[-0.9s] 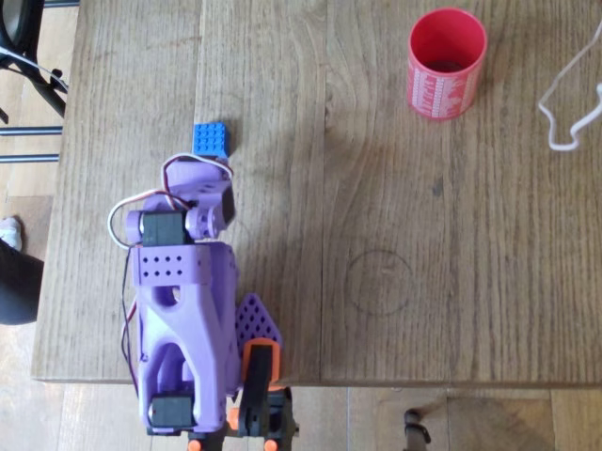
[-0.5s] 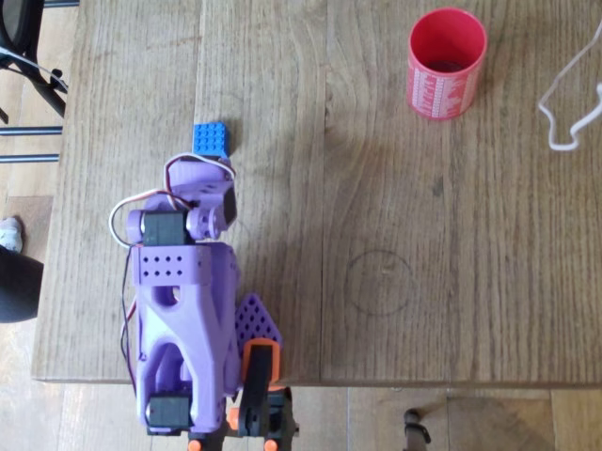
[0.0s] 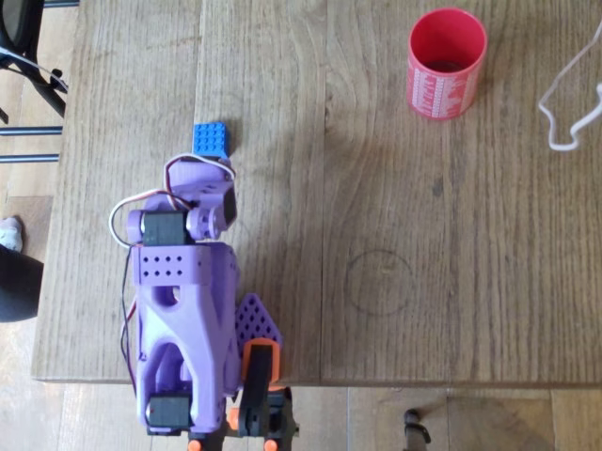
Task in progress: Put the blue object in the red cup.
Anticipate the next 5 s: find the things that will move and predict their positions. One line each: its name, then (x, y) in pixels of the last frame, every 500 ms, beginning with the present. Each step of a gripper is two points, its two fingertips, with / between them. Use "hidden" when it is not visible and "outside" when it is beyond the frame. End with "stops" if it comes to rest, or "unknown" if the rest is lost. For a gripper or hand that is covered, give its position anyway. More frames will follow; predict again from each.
blue toy brick: (211, 141) (211, 141) (211, 141) (211, 141) (211, 141) (211, 141) (212, 132) (214, 121) (215, 112) hidden hidden
purple robot gripper: (215, 163)/(214, 158) (200, 159)/(198, 136) (186, 154)/(182, 114) (189, 155)/(185, 107) (204, 160)/(200, 110) (219, 165)/(214, 113) (223, 157)/(218, 109) (223, 146)/(220, 103) (224, 136)/(221, 99) outside outside

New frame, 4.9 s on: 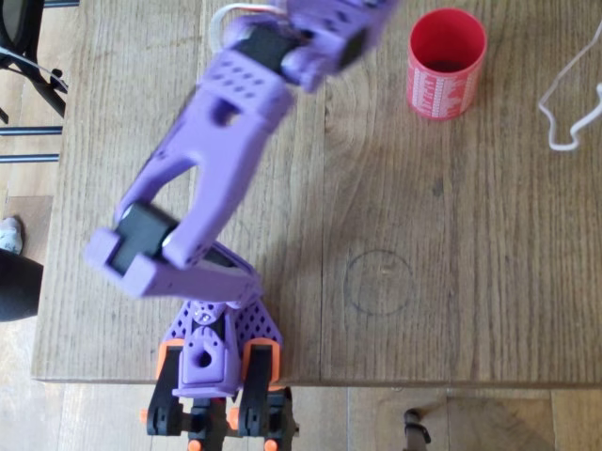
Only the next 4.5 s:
blue toy brick: hidden (441, 16) (440, 39) (440, 61) (439, 70) stops
purple robot gripper: outside (451, 37)/(439, 3) (455, 39)/(444, 3) (460, 42)/(448, 3) outside outside outside (134, 49)/(126, 46) (198, 145)/(196, 138) (203, 145)/(200, 138)

